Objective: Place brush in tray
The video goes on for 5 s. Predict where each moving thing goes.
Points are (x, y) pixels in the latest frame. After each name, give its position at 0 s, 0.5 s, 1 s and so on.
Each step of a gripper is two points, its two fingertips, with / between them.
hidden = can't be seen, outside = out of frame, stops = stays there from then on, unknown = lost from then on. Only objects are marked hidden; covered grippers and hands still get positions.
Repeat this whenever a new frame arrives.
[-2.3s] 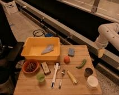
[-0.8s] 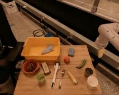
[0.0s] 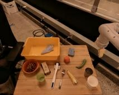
robot's right gripper: (100, 57)/(94, 46) (95, 55)/(86, 45) (85, 60)/(73, 52) (83, 68)/(69, 61) (81, 68)/(67, 61) (69, 69)/(55, 64) (61, 71)/(48, 66) (61, 71)/(48, 66) (58, 73)/(46, 67) (58, 74)/(48, 67) (60, 74)/(50, 67)

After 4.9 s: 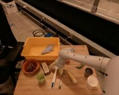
white dish brush: (55, 74) (54, 74) (54, 74) (56, 69) (59, 57) (56, 44) (55, 41) (50, 40) (44, 39) (41, 41) (42, 44)
robot's right gripper: (60, 74)/(50, 67) (58, 73)/(52, 69) (55, 71)/(54, 70) (59, 67)/(58, 66) (62, 55)/(61, 55) (57, 40)/(56, 40) (57, 39)/(56, 39) (55, 38)/(55, 37) (47, 37)/(46, 36) (42, 40)/(42, 40) (44, 40)/(43, 40)

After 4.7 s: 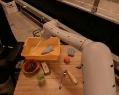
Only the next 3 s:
white dish brush: (40, 42) (43, 45) (45, 48) (48, 51) (48, 52) (49, 52) (49, 52)
robot's right gripper: (43, 40)/(42, 40) (46, 42)/(45, 42) (47, 47)/(46, 46) (50, 53)/(45, 47) (51, 53)/(43, 45) (52, 47)/(45, 39) (58, 40)/(50, 31)

